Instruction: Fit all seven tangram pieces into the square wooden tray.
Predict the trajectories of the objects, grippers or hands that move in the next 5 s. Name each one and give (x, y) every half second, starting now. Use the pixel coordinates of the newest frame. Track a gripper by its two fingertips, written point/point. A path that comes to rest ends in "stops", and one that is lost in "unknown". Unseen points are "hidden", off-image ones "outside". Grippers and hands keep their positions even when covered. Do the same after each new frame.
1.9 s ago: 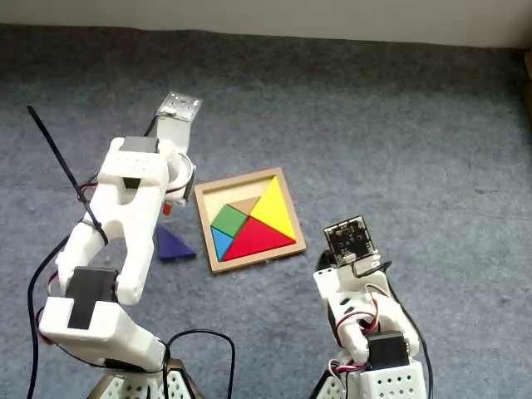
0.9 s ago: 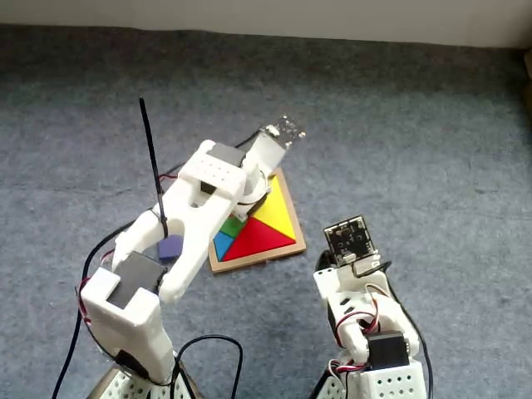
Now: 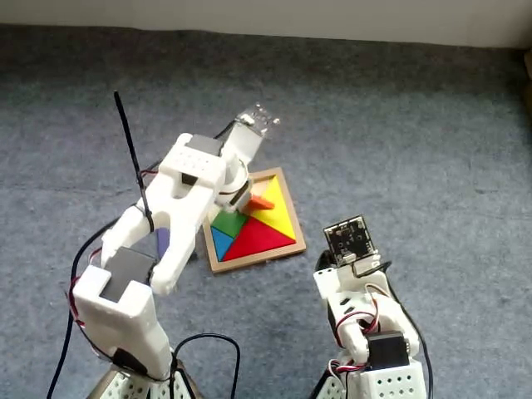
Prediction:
orange parallelogram piece: (253, 199) (249, 199) (251, 202) (252, 201) (253, 195) (253, 190) stops
left gripper: (234, 199)/(245, 207) (227, 190)/(238, 196) (234, 200)/(245, 208) (243, 204)/(254, 211) (247, 197)/(258, 203) (249, 191)/(259, 196) (250, 190)/(261, 195) (246, 187)/(257, 191) (241, 187)/(252, 192) (200, 214)/(214, 219) (156, 255)/(175, 259)

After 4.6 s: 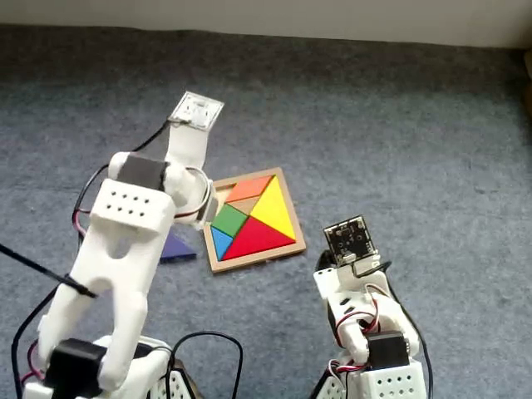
purple triangle piece: (171, 246) (171, 246) (171, 246) (171, 246) (170, 249) (170, 249) (168, 250) hidden hidden (163, 191) hidden
left gripper: (190, 219)/(205, 224) (147, 263)/(168, 268) (145, 274)/(165, 271) (153, 262)/(190, 234) (155, 264)/(184, 239) (155, 263)/(184, 239) (155, 262)/(181, 237) (161, 242)/(188, 221) (168, 216)/(197, 202) (150, 206)/(196, 187) (138, 198)/(187, 182)

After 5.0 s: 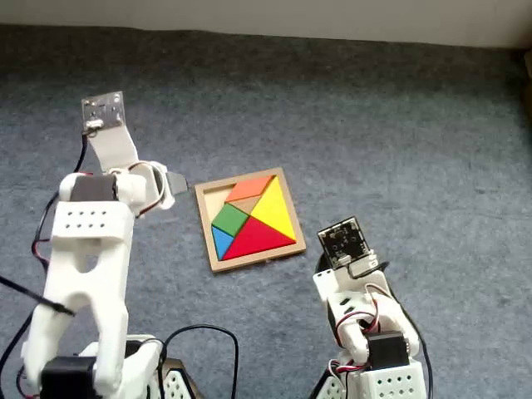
purple triangle piece: hidden (162, 188) (164, 185) (165, 182) (165, 179) (166, 174) (179, 184) (201, 203) (209, 200) stops
left gripper: (138, 198)/(187, 182) (131, 172)/(177, 195) (133, 166)/(167, 202) (146, 166)/(165, 196) (150, 168)/(165, 191) (153, 166)/(167, 185) (168, 174)/(181, 194) (189, 188)/(204, 215) (201, 188)/(219, 210) (204, 188)/(231, 214) (197, 185)/(226, 207)

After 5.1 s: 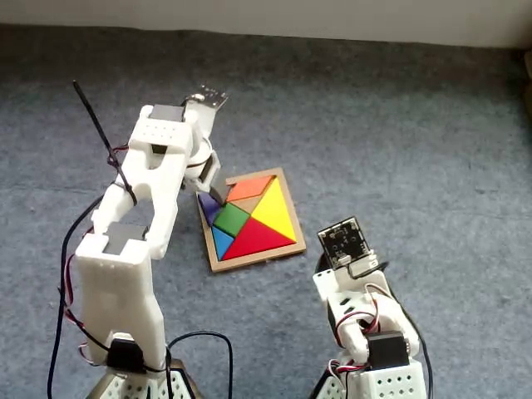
left gripper: (195, 185)/(224, 204) (192, 185)/(221, 203) (187, 186)/(217, 202) (183, 191)/(216, 205) (185, 186)/(219, 198) (183, 178)/(218, 187) (169, 188)/(194, 192) (174, 202)/(189, 204) (189, 204)/(202, 207) (196, 204)/(208, 207) (187, 200)/(200, 203)

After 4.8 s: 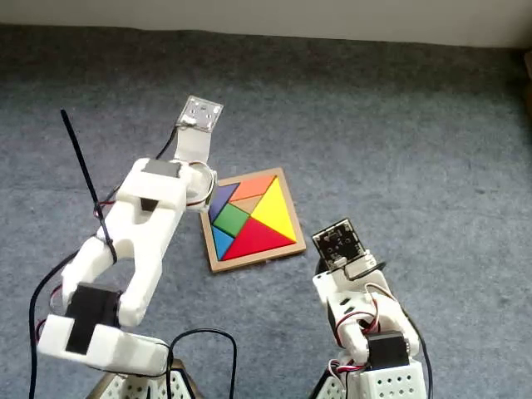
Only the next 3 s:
left gripper: (197, 204)/(209, 208) (172, 193)/(186, 195) (145, 194)/(157, 193) (152, 223)/(165, 224) (155, 241)/(168, 242) (157, 263)/(170, 265) (159, 280)/(171, 283)
right gripper: (343, 243)/(333, 249) (343, 243)/(333, 249) (347, 243)/(336, 248) (369, 248)/(351, 249) (370, 244)/(351, 245) (368, 265)/(352, 266) (367, 282)/(352, 283)

